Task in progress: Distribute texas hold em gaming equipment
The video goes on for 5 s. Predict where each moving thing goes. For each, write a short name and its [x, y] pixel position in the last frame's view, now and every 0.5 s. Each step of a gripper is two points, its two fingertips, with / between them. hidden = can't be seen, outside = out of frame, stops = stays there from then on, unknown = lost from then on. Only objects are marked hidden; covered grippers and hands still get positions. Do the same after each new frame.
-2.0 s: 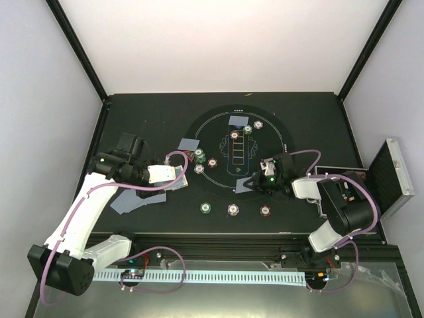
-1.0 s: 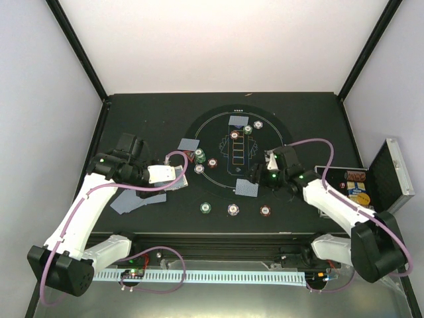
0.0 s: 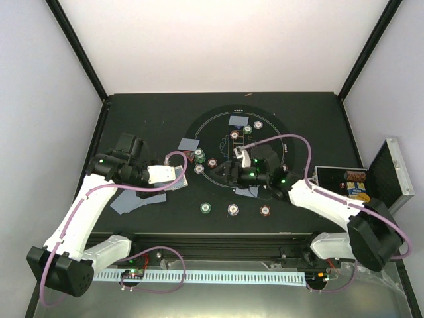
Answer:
blue-backed playing card: [173, 179] [173, 179] [173, 180] [179, 179] [187, 176] [196, 165] [194, 142] stops
robot's right gripper: [211, 173]/[222, 178] [175, 177]/[184, 182] [168, 180]/[175, 185] [178, 179]/[182, 182] [186, 177]/[187, 177] [200, 166]/[200, 166] [194, 139]/[194, 139] [195, 141]/[198, 143] [206, 138]/[213, 142] [192, 164]/[200, 168] [175, 177]/[182, 182]

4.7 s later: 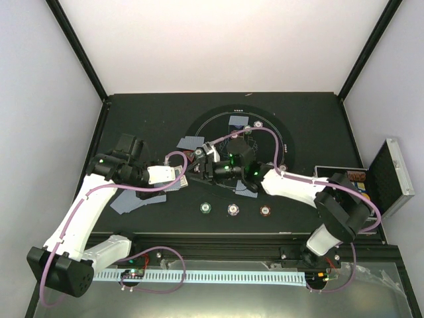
blue-backed playing card: [168, 182] [169, 182] [172, 181] [177, 178] [194, 161] [234, 110] [241, 111] [239, 117] stops
robot's right gripper: [183, 172]/[191, 176] [171, 180]/[177, 185] [175, 178]/[178, 182] [181, 177]/[181, 177] [201, 165]/[201, 165] [244, 105]/[244, 105] [248, 114]/[248, 114] [247, 113]/[255, 121] [212, 152]/[224, 158] [185, 180]/[193, 184] [167, 185]/[175, 190]

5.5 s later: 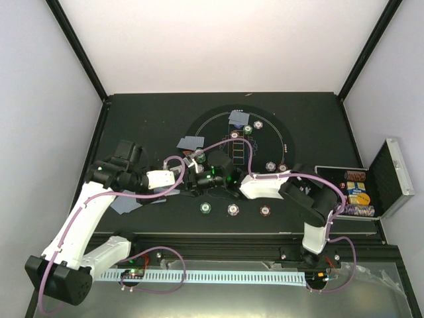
blue-backed playing card: [167, 185] [170, 185] [173, 184] [170, 184] [167, 185] [166, 185] [166, 185] [179, 183] [200, 178] [225, 180] [245, 192]
robot's right gripper: [168, 185]/[173, 190] [175, 184]/[177, 185] [182, 183]/[182, 184] [180, 183]/[188, 187] [185, 185]/[193, 190] [172, 182]/[180, 186] [162, 186]/[170, 191] [179, 182]/[184, 185] [190, 177]/[190, 177] [237, 180]/[237, 180] [248, 191]/[248, 191]

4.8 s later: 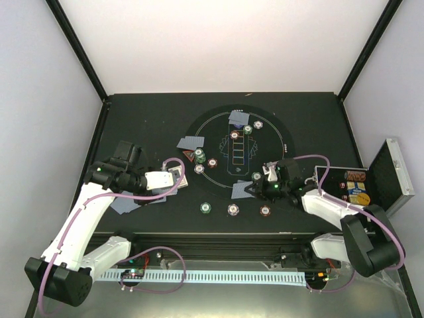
red-suit playing card: [165, 186] [165, 186] [166, 186] [166, 186] [171, 185] [176, 184] [184, 179] [210, 153] [227, 136] hidden hidden
robot's right gripper: [245, 190]/[245, 190] [253, 191]/[258, 194] [235, 177]/[246, 183] [178, 180]/[186, 185] [162, 183]/[169, 190] [165, 187]/[170, 191] [178, 183]/[180, 184] [199, 174]/[199, 174] [230, 133]/[230, 133] [223, 148]/[223, 147] [222, 158]/[232, 146]

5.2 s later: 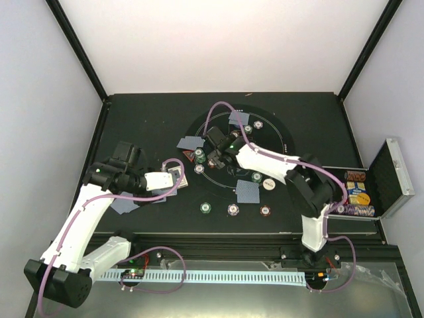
black-suit playing card: [165, 186] [166, 185] [166, 185] [167, 185] [167, 184] [171, 183] [173, 182] [174, 181] [174, 182] [171, 183] [174, 180]
robot's left gripper: [160, 182]/[162, 198] [161, 181]/[163, 197] [161, 181]/[164, 197] [161, 181]/[164, 197] [161, 181]/[164, 197] [161, 181]/[163, 197] [168, 177]/[170, 193] [163, 179]/[165, 195] stops
robot's right gripper: [219, 156]/[233, 143] [194, 167]/[210, 167] [174, 179]/[184, 183] [162, 186]/[171, 191] [169, 185]/[175, 190] [176, 183]/[177, 184] [184, 179]/[185, 179] [185, 179]/[191, 182] [191, 183]/[201, 188] [181, 177]/[190, 183] [169, 185]/[178, 190]

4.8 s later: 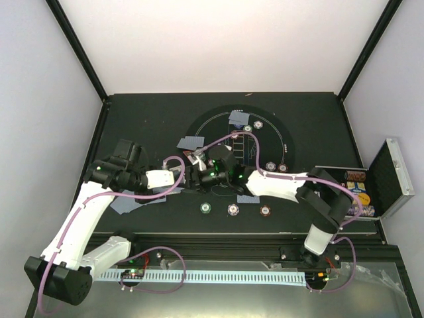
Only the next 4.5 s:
black-suit playing card: [170, 184] [182, 172] [195, 160] [213, 133] hidden hidden hidden [235, 152] stops
robot's right gripper: [171, 184]/[180, 189] [179, 183]/[182, 185] [191, 178]/[191, 178] [224, 134]/[224, 134] [233, 151]/[235, 149] [221, 153]/[239, 140] [193, 175]/[209, 177] [169, 186]/[181, 190] [160, 192]/[171, 197] [167, 188]/[174, 191]

